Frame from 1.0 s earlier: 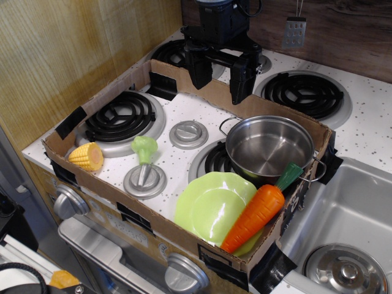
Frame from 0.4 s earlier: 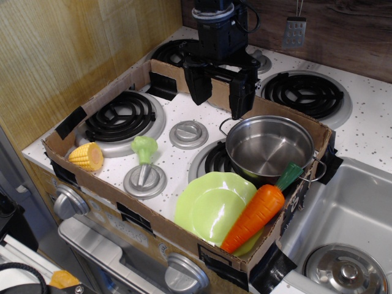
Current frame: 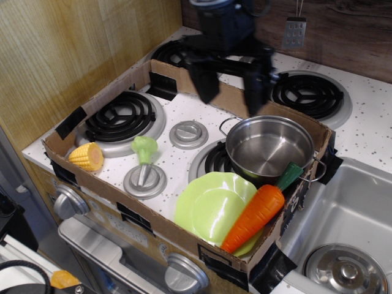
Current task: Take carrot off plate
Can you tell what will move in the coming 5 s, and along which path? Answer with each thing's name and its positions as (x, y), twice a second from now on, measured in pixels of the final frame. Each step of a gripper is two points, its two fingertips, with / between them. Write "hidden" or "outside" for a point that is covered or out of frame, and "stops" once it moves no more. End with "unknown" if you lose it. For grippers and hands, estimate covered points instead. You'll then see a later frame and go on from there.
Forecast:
orange toy carrot: (259, 211) (259, 211) (259, 211) (259, 211) (262, 210) (260, 174) (242, 129) (209, 101) (186, 91) (196, 99) (206, 107)
black robot gripper: (208, 102)/(253, 115) (235, 163)/(284, 182) (236, 198)/(283, 227) (236, 206)/(279, 233) (244, 213)/(276, 233) (241, 178)/(275, 194) (227, 131)/(255, 146) (198, 105)/(216, 118) (179, 94)/(189, 108) (178, 96)/(187, 115) (176, 99)/(184, 122)

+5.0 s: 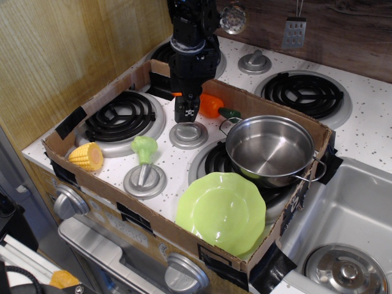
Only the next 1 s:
black robot gripper: (176, 99)/(184, 122) (185, 92)/(197, 114) (203, 79)/(223, 99)

